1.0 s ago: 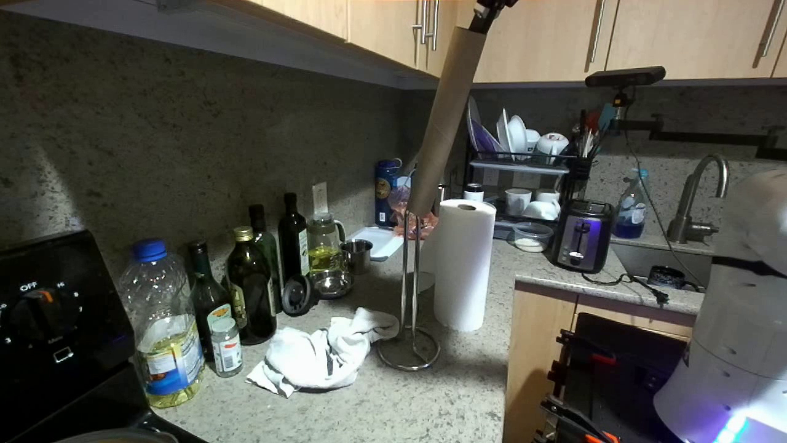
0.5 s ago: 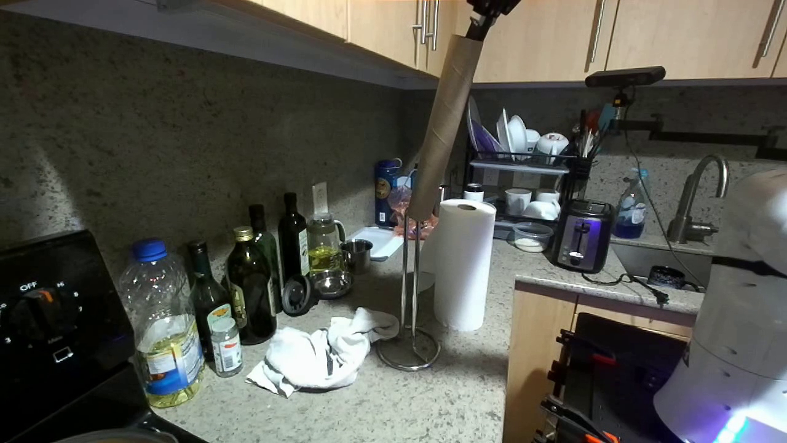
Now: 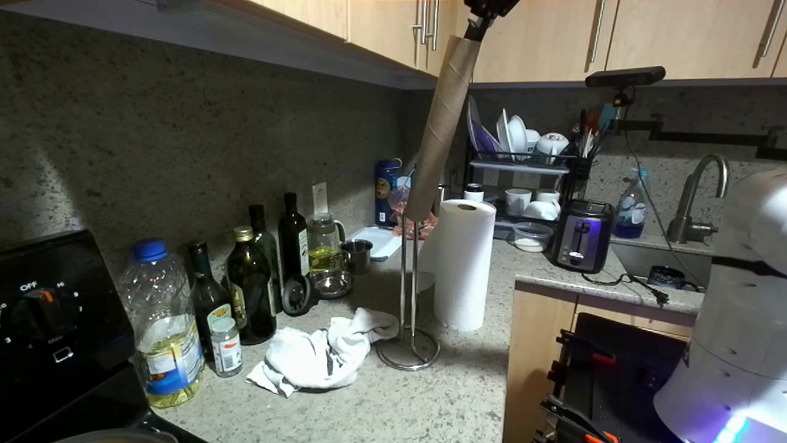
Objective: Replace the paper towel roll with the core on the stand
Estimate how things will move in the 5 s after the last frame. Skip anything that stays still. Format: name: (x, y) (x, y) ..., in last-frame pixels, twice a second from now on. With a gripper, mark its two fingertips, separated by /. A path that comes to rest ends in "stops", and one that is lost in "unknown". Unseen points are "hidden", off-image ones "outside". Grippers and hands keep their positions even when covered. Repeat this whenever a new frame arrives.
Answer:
brown cardboard tube: (441, 128) (444, 122) (445, 117) (445, 117) (442, 121) (436, 127) (431, 134) (428, 145) (422, 159) (419, 184) (418, 206)
gripper: (467, 45)/(467, 45) (467, 41)/(467, 41) (471, 26)/(471, 26) (470, 30)/(469, 30) (467, 36)/(467, 36) (459, 45)/(458, 44) (454, 55)/(454, 55) (450, 67)/(449, 67) (438, 82)/(437, 82) (428, 104)/(428, 104) (429, 136)/(429, 136)

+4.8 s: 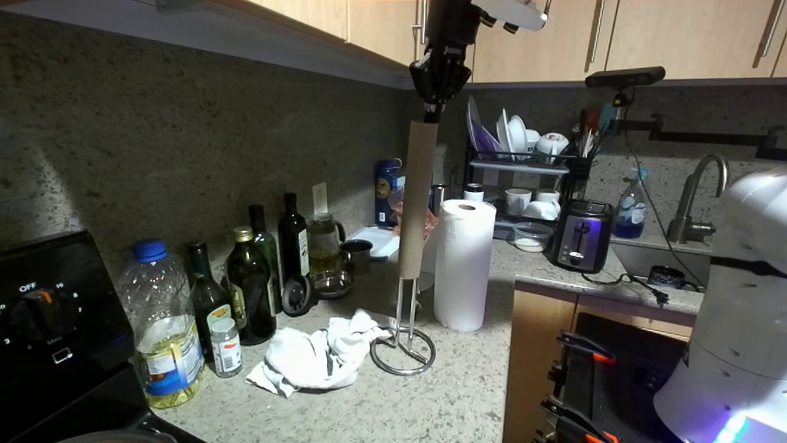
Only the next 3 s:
brown cardboard tube: (417, 199) (419, 217) (419, 234) (417, 255) (418, 277) (418, 288) (419, 291)
gripper: (429, 126)/(428, 126) (430, 143)/(429, 143) (425, 161)/(425, 161) (420, 183)/(420, 183) (424, 198)/(424, 198) (433, 205)/(423, 209) (437, 184)/(413, 192)

